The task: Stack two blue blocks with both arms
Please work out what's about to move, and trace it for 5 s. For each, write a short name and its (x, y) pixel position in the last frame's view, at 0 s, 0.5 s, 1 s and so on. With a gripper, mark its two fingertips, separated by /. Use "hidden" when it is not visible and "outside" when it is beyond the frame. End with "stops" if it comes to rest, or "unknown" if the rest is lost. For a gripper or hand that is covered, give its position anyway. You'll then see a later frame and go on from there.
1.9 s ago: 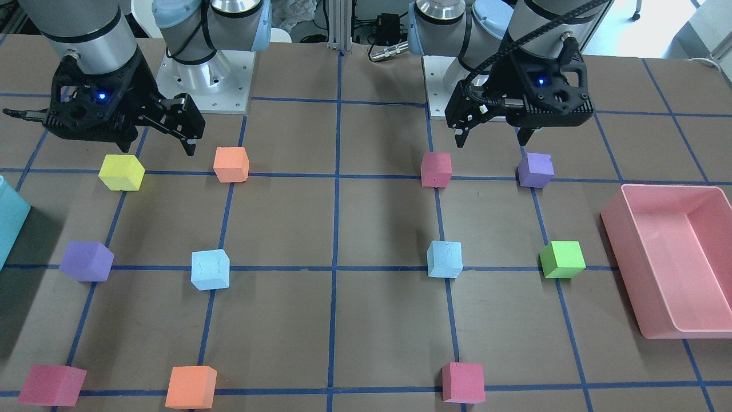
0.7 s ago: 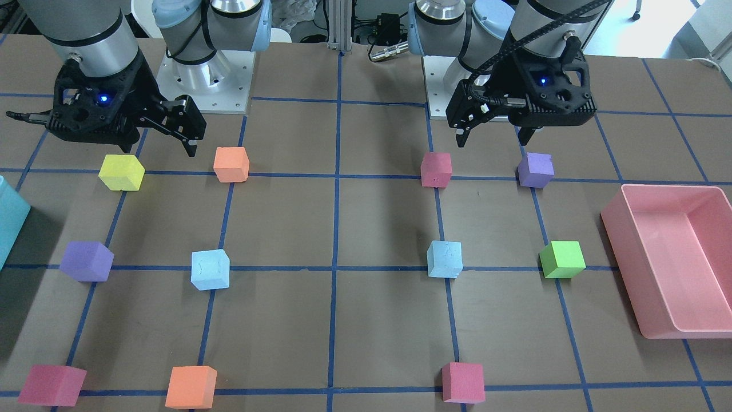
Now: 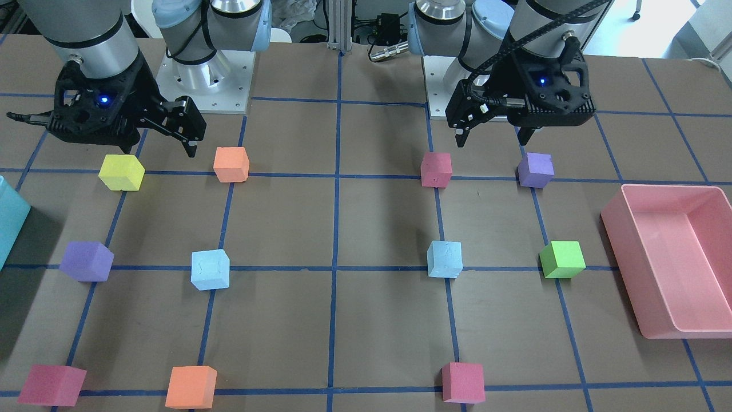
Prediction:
light blue block: (210, 269) (210, 269) (210, 269) (210, 269) (210, 269) (218, 267) (238, 262) (263, 253) (299, 236) (333, 220) (334, 220)
robot's right gripper: (192, 153)/(133, 150) (200, 178)/(144, 175) (211, 243)/(160, 243) (220, 271)/(173, 277) (231, 273)/(187, 278) (234, 267)/(193, 271) (226, 268)/(200, 269) (296, 242)/(271, 239) (341, 217)/(318, 214) (345, 220)/(322, 218) (346, 220)/(324, 219)

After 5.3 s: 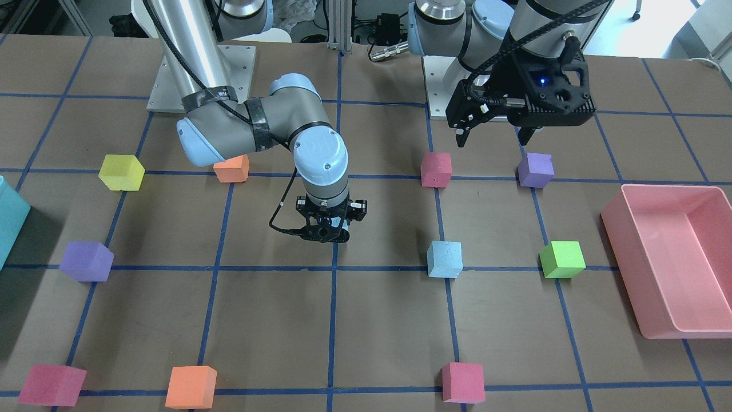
light blue block: (445, 259) (445, 259) (445, 259) (444, 259) (440, 258) (436, 257) (423, 252) (381, 230) (339, 209) stops
robot's left gripper: (519, 142)/(462, 143) (517, 142)/(461, 143) (503, 188)/(450, 188) (471, 249)/(429, 249) (461, 255)/(422, 255) (453, 259)/(427, 259) (432, 250)/(409, 249) (376, 221)/(352, 222) (347, 204)/(324, 207) stops
robot's right gripper: (346, 220)/(324, 219) (354, 221)/(315, 218) (323, 226)/(278, 223) (243, 197)/(190, 191) (221, 168)/(165, 161) (212, 162)/(156, 156) (203, 155)/(146, 149) (198, 146)/(139, 139) stops

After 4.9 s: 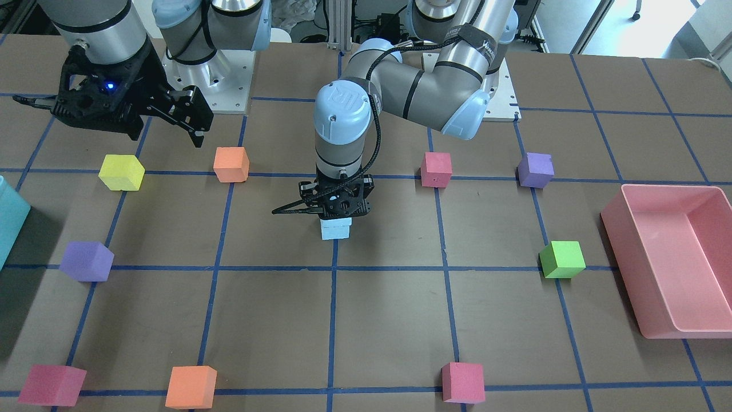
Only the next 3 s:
robot's left gripper: (345, 205)/(322, 208) (354, 202)/(313, 207) (376, 174)/(329, 181) (406, 139)/(352, 146) (469, 149)/(413, 149) (516, 153)/(458, 152) (516, 151)/(459, 151)

